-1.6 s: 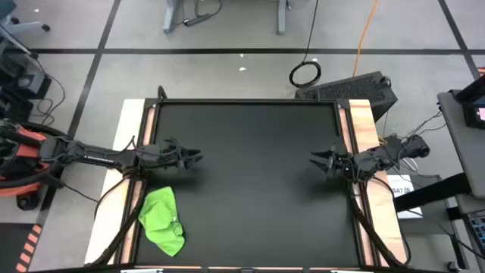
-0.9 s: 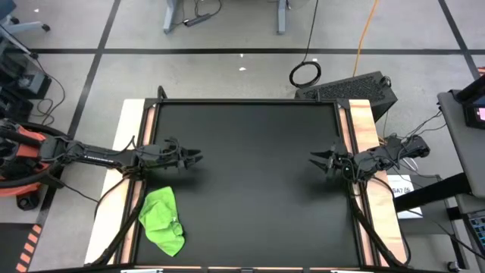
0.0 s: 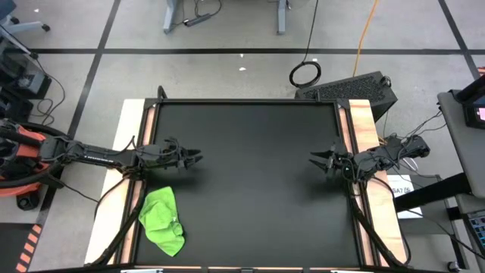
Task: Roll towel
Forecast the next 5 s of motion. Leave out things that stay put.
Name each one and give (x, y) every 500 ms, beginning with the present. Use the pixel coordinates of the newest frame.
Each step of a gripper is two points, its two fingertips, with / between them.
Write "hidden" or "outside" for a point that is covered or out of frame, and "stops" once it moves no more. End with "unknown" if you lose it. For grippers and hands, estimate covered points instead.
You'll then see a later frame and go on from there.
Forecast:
left gripper: (201, 151)/(203, 157) (201, 151)/(203, 157) (201, 151)/(203, 157) (201, 151)/(203, 157) (201, 151)/(203, 157) (201, 151)/(203, 157) (201, 150)/(203, 156) (201, 148)/(203, 153) (195, 155)/(195, 160) (184, 168)/(180, 174) (171, 184)/(161, 187)

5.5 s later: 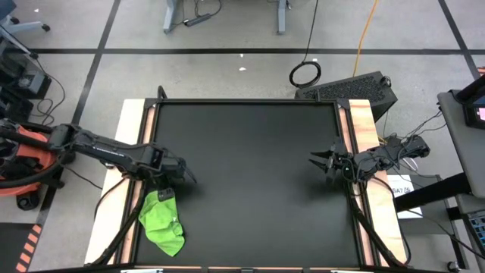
green towel: (162, 221) (162, 221) (167, 218) (183, 210) (208, 192) (256, 154) (272, 154) (274, 156) stops
left gripper: (174, 190)/(161, 193) (174, 193)/(166, 196) (177, 191)/(174, 193) (194, 183)/(191, 185) (221, 168)/(219, 170) (256, 133)/(255, 136) (267, 130)/(266, 133) (273, 140)/(270, 143) (277, 157)/(273, 162) (284, 155)/(280, 159) (281, 155)/(278, 159)
right gripper: (310, 152)/(308, 159) (310, 152)/(308, 159) (310, 152)/(308, 159) (310, 152)/(309, 158) (312, 147)/(311, 153) (321, 136)/(321, 140) (305, 159)/(306, 165) (296, 168)/(295, 175) (294, 157)/(292, 165) (289, 152)/(287, 162) (282, 153)/(286, 160)

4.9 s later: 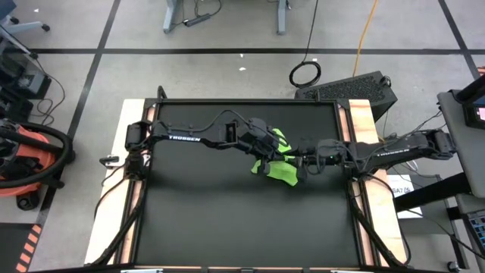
green towel: (275, 157) (275, 157) (275, 157) (275, 157) (271, 153) (263, 143) (259, 145) (260, 174) stops
left gripper: (283, 155)/(280, 159) (265, 153)/(262, 160) (257, 159)/(252, 167) (256, 164)/(252, 170) (251, 154)/(249, 157) (239, 127)/(238, 130) (229, 134)/(228, 137) (237, 192)/(234, 195) (240, 203)/(236, 207) stops
right gripper: (282, 153)/(286, 161) (283, 151)/(286, 155) (283, 150)/(286, 153) (283, 150)/(286, 153) (283, 144)/(285, 147) (281, 131)/(283, 134) (282, 148)/(283, 151) (293, 179)/(295, 182) (290, 193)/(294, 199) (285, 198)/(288, 206) (279, 200)/(283, 208)

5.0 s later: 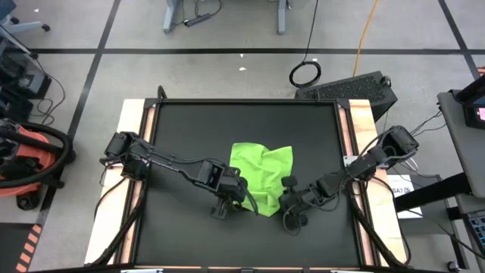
green towel: (260, 177) (260, 177) (262, 168) (264, 137) (272, 125) (275, 153) (274, 177) stops
left gripper: (241, 204)/(236, 208) (241, 201)/(238, 204) (234, 165)/(232, 168) (237, 107)/(236, 110) (239, 103)/(238, 106) (238, 157)/(232, 161) (234, 184)/(223, 188) (242, 190)/(232, 193) (249, 188)/(239, 192) (248, 179)/(239, 183) (247, 170)/(239, 174)
right gripper: (279, 200)/(283, 208) (280, 203)/(283, 206) (288, 174)/(289, 177) (299, 126)/(300, 129) (304, 126)/(306, 129) (299, 173)/(302, 176) (294, 191)/(297, 201) (290, 186)/(295, 193) (285, 185)/(291, 189) (280, 187)/(284, 192) (274, 189)/(277, 195)

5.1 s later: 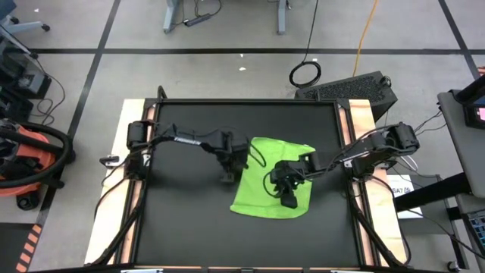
green towel: (275, 179) (272, 178) (270, 176) (267, 175) (264, 171) (264, 171) (264, 171) (264, 171) (262, 174) (258, 178) (257, 180)
left gripper: (247, 168)/(239, 173) (249, 167)/(242, 171) (251, 166)/(245, 170) (254, 166)/(248, 170) (257, 163)/(250, 166) (260, 193)/(253, 196) (260, 198)/(254, 201) (259, 200)/(254, 203) (254, 207)/(250, 210) (250, 218)/(245, 220) (249, 217)/(242, 220)
right gripper: (274, 189)/(276, 196) (275, 193)/(277, 199) (276, 197)/(278, 203) (277, 201)/(280, 207) (281, 196)/(285, 201) (291, 174)/(297, 177) (289, 171)/(295, 175) (289, 171)/(293, 174) stops

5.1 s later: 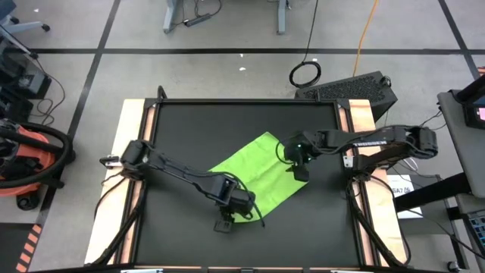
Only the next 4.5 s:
green towel: (257, 180) (257, 180) (257, 180) (257, 180) (258, 179) (258, 177) (253, 164) (250, 150) (249, 154) (250, 169)
left gripper: (249, 216)/(241, 219) (228, 189)/(218, 191) (221, 184)/(214, 189) (215, 185)/(210, 189) (213, 188)/(210, 191) (214, 190)/(211, 193) (208, 171)/(206, 173) (211, 154)/(209, 156) (215, 156)/(211, 158) (216, 167)/(209, 169)
right gripper: (286, 170)/(294, 171) (285, 162)/(291, 167) (275, 154)/(283, 161) (272, 153)/(278, 159) (274, 154)/(277, 157) (278, 151)/(281, 154) (285, 145)/(288, 147) (284, 143)/(287, 145) (283, 153)/(288, 155) (284, 169)/(291, 170)

